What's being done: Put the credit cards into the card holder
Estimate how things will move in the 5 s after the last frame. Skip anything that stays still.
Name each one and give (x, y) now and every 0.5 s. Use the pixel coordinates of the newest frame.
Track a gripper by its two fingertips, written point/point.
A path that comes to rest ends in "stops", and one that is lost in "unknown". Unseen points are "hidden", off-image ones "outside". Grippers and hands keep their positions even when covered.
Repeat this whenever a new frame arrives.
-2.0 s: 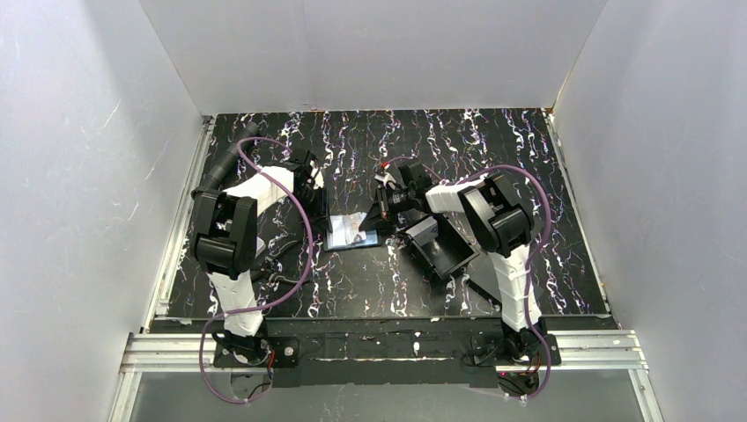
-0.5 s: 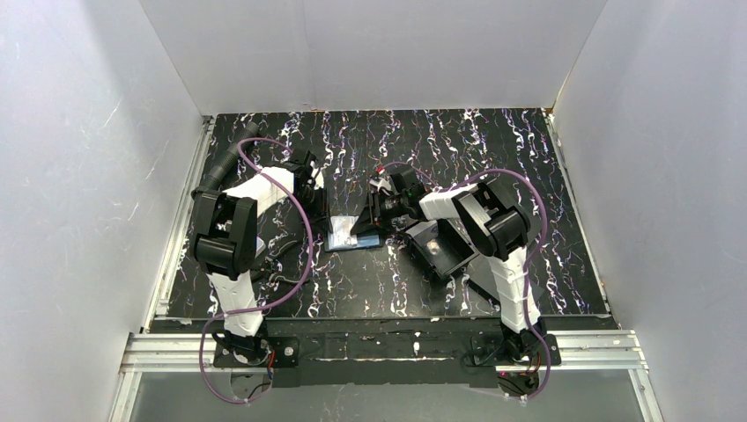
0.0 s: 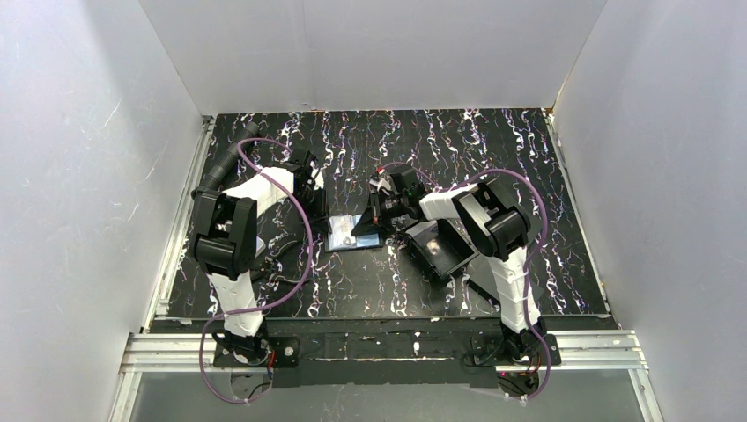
robot's left gripper: (328, 233)/(331, 232) (327, 233)/(331, 233) (322, 234)/(328, 233) (327, 240)/(329, 240) (326, 240)/(329, 240) (321, 227)/(331, 226) (325, 221)/(345, 220) (328, 223)/(350, 222) stops
robot's right gripper: (352, 234)/(352, 234) (351, 234)/(351, 234) (351, 236)/(354, 238) (354, 238)/(354, 238) (352, 235)/(358, 237) (391, 207)/(422, 209) (416, 213)/(444, 230) (409, 209)/(434, 229) (407, 217)/(431, 238) (407, 217)/(427, 235) (412, 220)/(425, 232)

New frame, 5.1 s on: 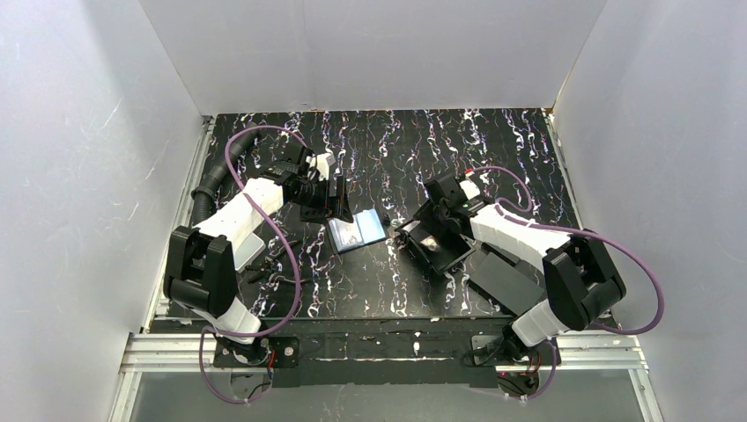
grey credit card with black stripe: (418, 227) (417, 225) (412, 220) (412, 219) (389, 195) (365, 177) (350, 194) (343, 210) (350, 225) stops
robot's left gripper: (330, 221)/(353, 221) (331, 221)/(353, 221) (331, 224)/(353, 223) (333, 225)/(355, 224) (341, 201)/(360, 194) (352, 181)/(357, 174) (354, 177)/(354, 177) (341, 196)/(341, 196) (347, 222)/(347, 222) (354, 224)/(354, 224) (351, 228)/(351, 228)
robot's right gripper: (416, 217)/(425, 226) (420, 220)/(423, 224) (425, 226)/(425, 226) (427, 221)/(427, 221) (412, 165)/(412, 165) (372, 175)/(372, 175) (367, 174)/(367, 174) (383, 182)/(401, 184) (373, 213)/(376, 213) (378, 219)/(380, 219) (379, 220)/(380, 220)

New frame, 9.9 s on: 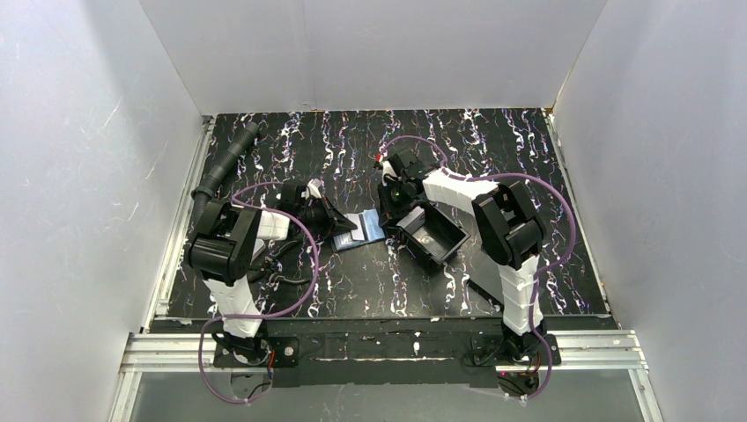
robot's left gripper: (357, 229)/(357, 229) (356, 228)/(362, 222) (352, 229)/(364, 222) (357, 230)/(372, 222) (357, 232)/(371, 225) (361, 230)/(374, 224) (362, 228)/(377, 221) (364, 228)/(373, 224) (363, 229)/(368, 227) stops

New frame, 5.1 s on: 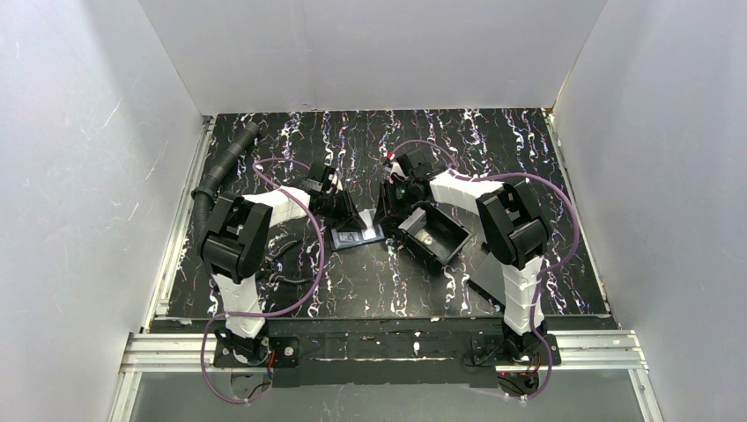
grey credit card with black stripe: (366, 226) (365, 224) (364, 223) (359, 224) (354, 225) (349, 226) (345, 225) stops
robot's left gripper: (363, 230)/(366, 228) (362, 230)/(365, 229) (362, 230)/(364, 229) (362, 230)/(364, 229) (356, 221)/(362, 217) (336, 222)/(342, 218) (337, 234)/(341, 231) (334, 237)/(341, 232) (331, 235)/(342, 228) (333, 228)/(345, 219) (334, 233)/(344, 226)
robot's right gripper: (372, 223)/(379, 224) (371, 222)/(375, 223) (366, 221)/(371, 223) (364, 224)/(370, 225) (372, 225)/(372, 225) (363, 222)/(372, 223) (350, 224)/(361, 225) (346, 226)/(358, 227) (342, 227)/(360, 228) (342, 232)/(362, 233) (338, 231)/(352, 232)

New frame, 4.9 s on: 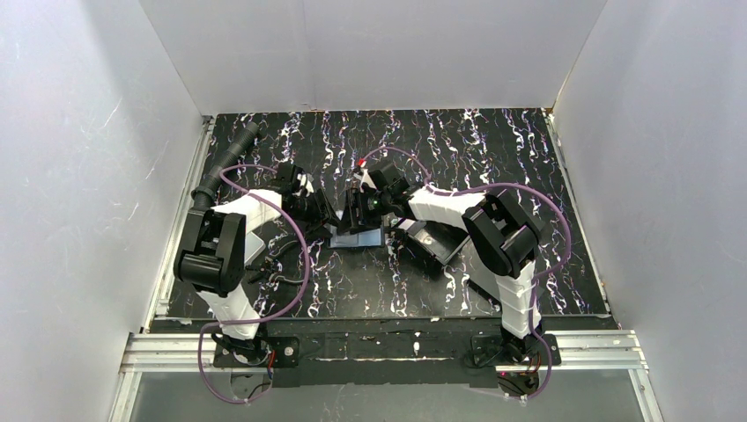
robot's right gripper: (337, 231)/(351, 232) (356, 218)/(380, 214) (409, 216)/(436, 226) (402, 211)/(425, 225) (401, 212)/(423, 227) (402, 210)/(421, 223) (406, 211)/(418, 220) (410, 213)/(415, 216) (414, 213)/(417, 215) stops

